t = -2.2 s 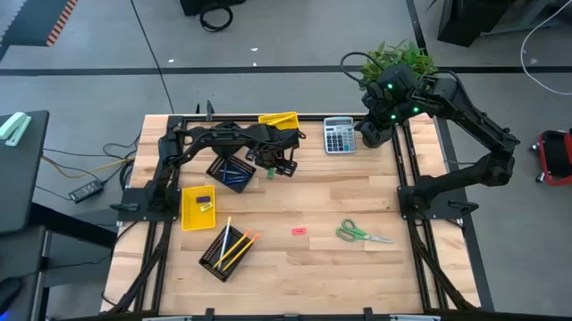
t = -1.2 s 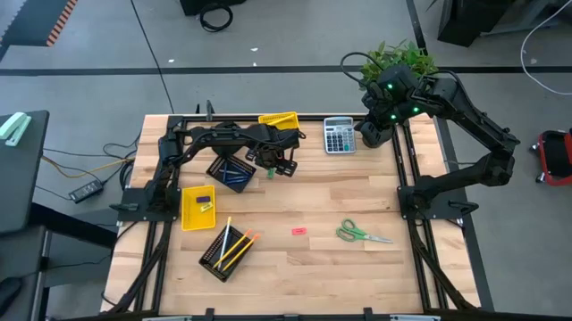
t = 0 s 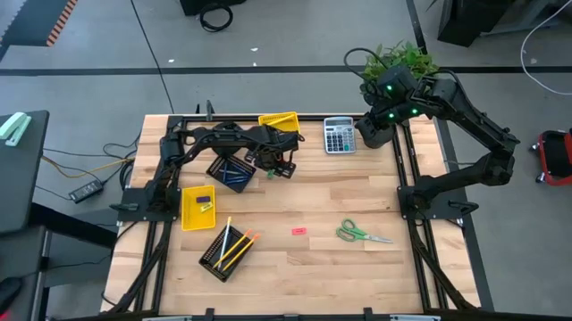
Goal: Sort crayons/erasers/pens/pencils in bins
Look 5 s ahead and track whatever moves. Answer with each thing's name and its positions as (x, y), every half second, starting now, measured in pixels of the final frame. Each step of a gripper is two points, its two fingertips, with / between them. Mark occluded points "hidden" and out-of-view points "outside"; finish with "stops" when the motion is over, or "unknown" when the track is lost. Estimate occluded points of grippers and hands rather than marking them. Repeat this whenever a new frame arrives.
robot's left gripper: (268, 169)/(277, 173) (267, 169)/(275, 172) (266, 172)/(274, 175) (266, 172)/(274, 175) (266, 173)/(274, 177) (269, 176)/(275, 179) (270, 176)/(273, 177) (272, 169)/(275, 171) (276, 146)/(279, 149) (271, 135)/(273, 139) (255, 158)/(256, 162)

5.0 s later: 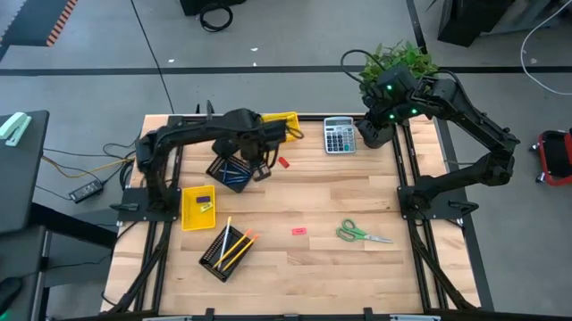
robot's left gripper: (255, 158)/(256, 162) (212, 176)/(215, 179) (190, 195)/(194, 200) (197, 190)/(202, 201) (238, 143)/(243, 154) (266, 115)/(272, 125) (275, 104)/(277, 107) (269, 108)/(269, 108) (249, 109)/(249, 109) (243, 128)/(243, 128) (240, 129)/(240, 130)
robot's right gripper: (355, 126)/(355, 125) (352, 123)/(352, 122) (352, 121)/(353, 121) (352, 121)/(353, 121) (347, 129)/(348, 129) (343, 141)/(344, 140) (322, 141)/(324, 139) (299, 160)/(304, 157) (278, 171)/(282, 167) (280, 168)/(284, 164) (280, 162)/(284, 158)

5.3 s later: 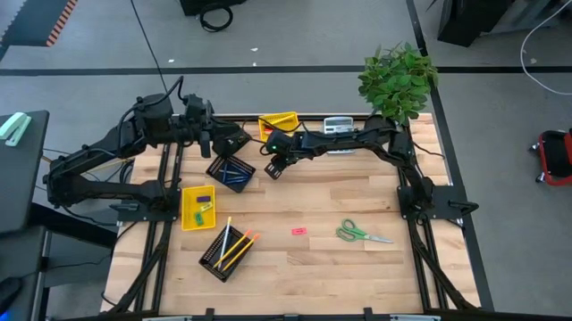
robot's left gripper: (240, 127)/(240, 127) (240, 126)/(240, 127) (240, 128)/(240, 129) (240, 128)/(240, 129) (240, 131)/(240, 131) (240, 131)/(240, 132) (240, 150)/(240, 151) (239, 155)/(239, 155) (238, 153)/(239, 153) (238, 153)/(238, 154) (238, 144)/(238, 146)
robot's right gripper: (275, 163)/(279, 159) (278, 167)/(282, 163) (279, 167)/(283, 163) (283, 169)/(286, 167) (285, 169)/(285, 169) (279, 160)/(283, 157) (284, 168)/(290, 163) (281, 168)/(287, 161) (283, 169)/(287, 164) (284, 165)/(287, 163) (280, 155)/(283, 153)

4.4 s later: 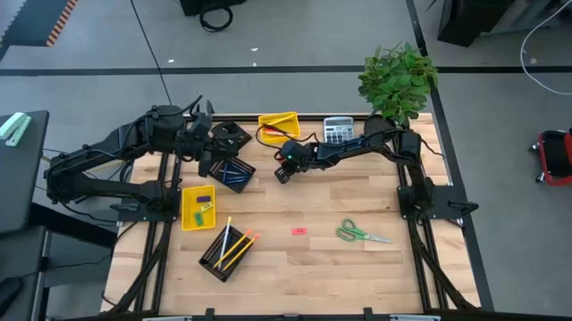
red eraser: hidden (279, 157) (282, 145) (282, 148) (281, 151) (279, 153) (278, 156) (277, 157) (276, 157) (275, 159) (275, 165)
robot's left gripper: (238, 153)/(238, 154) (238, 148)/(238, 149) (242, 134)/(242, 142) (267, 128)/(265, 149) (280, 141)/(276, 158) (283, 144)/(279, 158) (283, 150)/(280, 158) (284, 155)/(283, 156) (281, 154)/(281, 155) stops
robot's right gripper: (285, 165)/(288, 162) (279, 159)/(282, 157) (283, 147)/(286, 147) (284, 150)/(286, 150) (281, 155)/(283, 156) stops

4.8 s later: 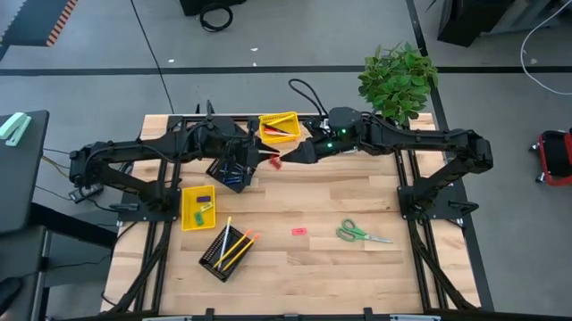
robot's left gripper: (280, 152)/(279, 155) (278, 148)/(276, 160) (270, 161)/(269, 171) (281, 163)/(280, 169) (273, 163)/(272, 166) (274, 159)/(272, 162) (277, 164)/(276, 167) (277, 162)/(273, 171) (275, 164)/(271, 175) (276, 167)/(273, 173) (279, 168)/(277, 172)
robot's right gripper: (280, 158)/(281, 158) (281, 160)/(281, 160) (290, 165)/(290, 165) (309, 164)/(309, 164) (321, 165)/(321, 165) (324, 164)/(324, 164) (325, 165)/(325, 165) stops

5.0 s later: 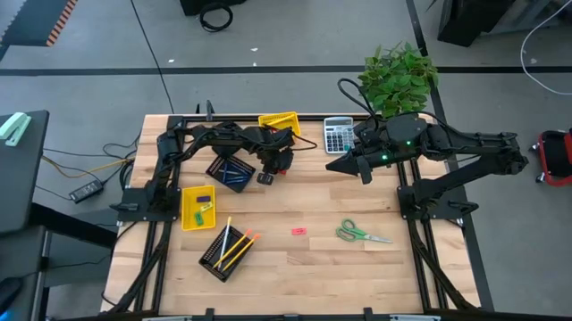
red eraser: (280, 171) (272, 169) (263, 166) (238, 177) (206, 191) hidden hidden (196, 198) stops
robot's left gripper: (279, 168)/(277, 172) (276, 163)/(275, 167) (262, 159)/(262, 163) (238, 173)/(237, 177) (204, 187)/(204, 191) (199, 193)/(199, 199) (203, 190)/(203, 200) (254, 174)/(252, 184) (291, 210)/(290, 220) (299, 229)/(298, 239) (299, 222)/(298, 231)
robot's right gripper: (326, 168)/(326, 168) (326, 168)/(326, 168) (324, 155)/(324, 155) (324, 139)/(325, 139) (316, 148)/(316, 148) (305, 166)/(306, 166) (306, 173)/(306, 173) (315, 204)/(316, 204) (347, 206)/(347, 206) (352, 201)/(352, 201) (352, 198)/(353, 198)

